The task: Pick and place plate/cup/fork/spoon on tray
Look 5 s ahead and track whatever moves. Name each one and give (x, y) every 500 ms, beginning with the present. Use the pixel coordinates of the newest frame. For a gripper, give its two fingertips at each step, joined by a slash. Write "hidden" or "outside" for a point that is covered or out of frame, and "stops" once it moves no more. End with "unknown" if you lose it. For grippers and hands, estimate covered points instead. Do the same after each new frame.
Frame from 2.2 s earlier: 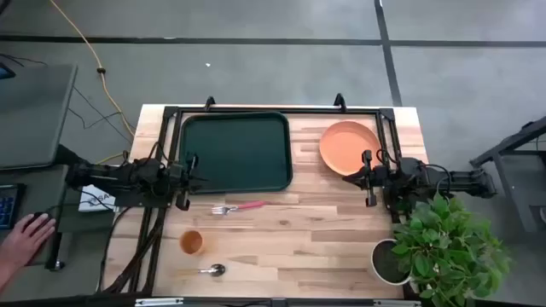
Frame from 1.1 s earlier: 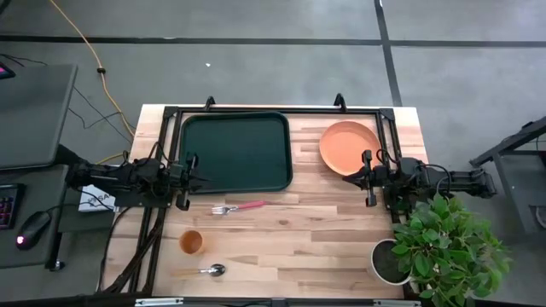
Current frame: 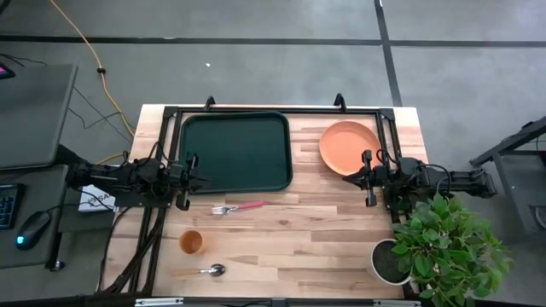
orange plate: (350, 148) (350, 148) (350, 148) (350, 148) (350, 148) (348, 147) (338, 139) (328, 130) (308, 131) (282, 139) (278, 142)
robot's left gripper: (214, 183)/(214, 183) (195, 156)/(195, 156) (227, 142)/(228, 146) (231, 134)/(233, 141) (228, 133)/(230, 140) (228, 134)/(231, 141) (228, 134)/(231, 141) (228, 133)/(231, 140) (217, 116)/(217, 123) stops
robot's right gripper: (342, 179)/(342, 179) (342, 179)/(342, 179) (342, 179)/(342, 179) (407, 143)/(407, 143) (344, 148)/(346, 146) (342, 176)/(349, 171) (340, 177)/(347, 171) (338, 162)/(338, 162) (276, 156)/(276, 156) (265, 170)/(265, 170) (279, 173)/(279, 173)

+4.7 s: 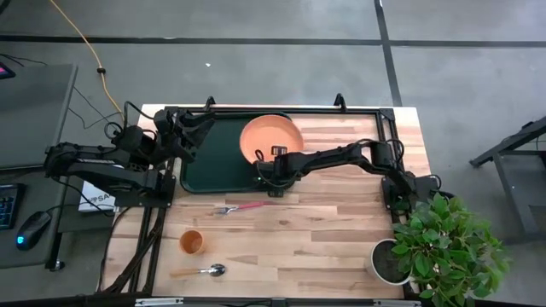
orange plate: (271, 142) (283, 143) (260, 145) (254, 146) (253, 147) stops
dark green tray: (238, 153) (247, 153) stops
robot's left gripper: (214, 114)/(214, 120) (214, 114)/(214, 120) (214, 114)/(214, 120) (214, 114)/(214, 120) (214, 114)/(214, 120) (214, 114)/(214, 120) (214, 114)/(214, 120) (223, 126)/(223, 133) (233, 159)/(232, 168) (233, 158)/(232, 167) (225, 190)/(223, 199)
robot's right gripper: (273, 171)/(273, 171) (285, 173)/(285, 173) (260, 171)/(260, 171) (258, 173)/(258, 173) (256, 175)/(256, 175) (255, 179)/(255, 173) (259, 179)/(259, 169) (315, 177)/(318, 168) (314, 154)/(315, 148) stops

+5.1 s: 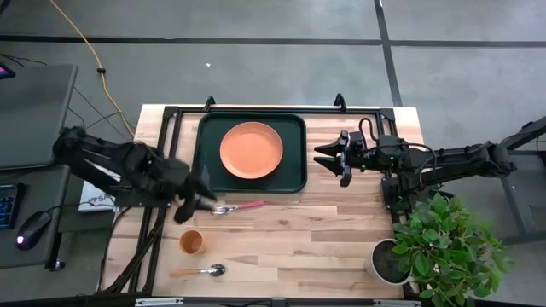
orange cup: (192, 242) (192, 242) (192, 242) (191, 242) (202, 244) (208, 192) (212, 126) stops
robot's left gripper: (217, 203)/(214, 212) (199, 232)/(196, 242) (194, 232)/(191, 242) (192, 238)/(192, 238) (196, 235)/(196, 235) (231, 150)/(231, 150) (206, 119)/(206, 119) (207, 114)/(207, 114) (206, 119)/(206, 119) stops

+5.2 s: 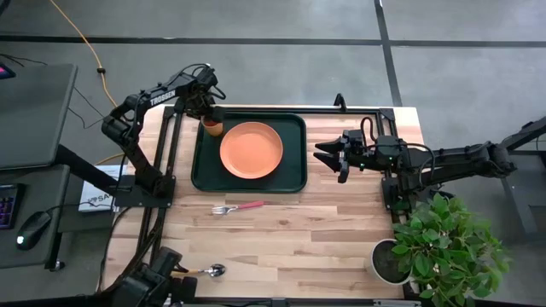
robot's left gripper: (201, 119)/(208, 121) (202, 109)/(211, 110) (220, 76)/(227, 80) (226, 126)/(223, 135) (232, 147)/(230, 158) (232, 147)/(230, 158) (232, 147)/(231, 159) (231, 145)/(230, 157) (228, 141)/(226, 154) stops
robot's right gripper: (314, 154)/(315, 146) (314, 154)/(315, 146) (314, 153)/(315, 145) (316, 151)/(316, 143) (318, 149)/(317, 142) (317, 150)/(317, 142) (318, 157)/(316, 147) (281, 183)/(280, 172) (256, 204)/(255, 194) (251, 214)/(250, 205) (250, 221)/(249, 212)

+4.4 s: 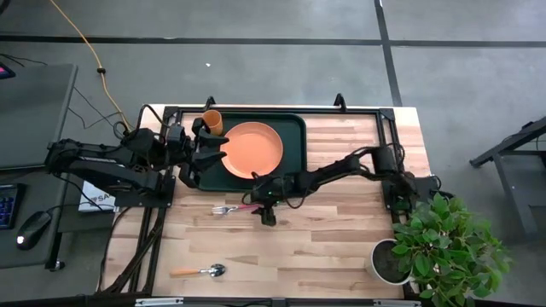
pink-handled fork: (238, 207) (237, 211) (237, 215) (238, 218) (246, 215) (252, 214) (255, 215) (258, 215) (258, 217) (260, 217) (267, 213)
robot's right gripper: (252, 214)/(251, 205) (250, 219)/(249, 210) (249, 219)/(247, 209) (259, 219)/(258, 213) (266, 212)/(266, 212) (274, 210)/(274, 210) (279, 213)/(279, 213) (271, 214)/(271, 212) (248, 224)/(248, 211) (254, 224)/(254, 214) (255, 218)/(255, 217)

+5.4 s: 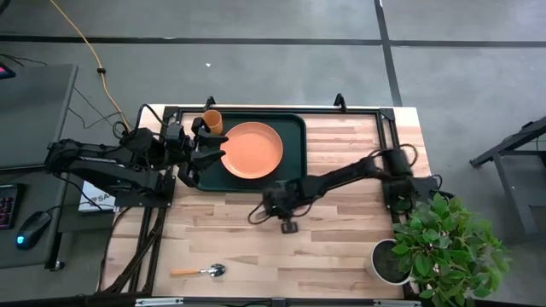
pink-handled fork: (278, 211) (288, 200) (283, 180) (283, 187) (286, 193) (286, 193) (286, 192) (285, 194) (278, 191) (277, 185) (278, 186)
robot's left gripper: (227, 140)/(225, 152) (233, 142)/(232, 155) (261, 159)/(258, 172) (277, 161)/(275, 175) (276, 174)/(274, 183) (275, 182)/(274, 187) (275, 178)/(273, 190) (276, 180)/(276, 181) (260, 164)/(260, 164) (274, 159)/(274, 159) (281, 164)/(281, 164)
robot's right gripper: (277, 214)/(277, 213) (290, 203)/(290, 202) (280, 181)/(280, 179) (281, 187)/(280, 185) (284, 194)/(283, 193) (283, 191)/(282, 190) (282, 189)/(281, 188) (282, 190)/(281, 189) (290, 171)/(288, 164) (276, 184)/(276, 173) (275, 187)/(276, 178)

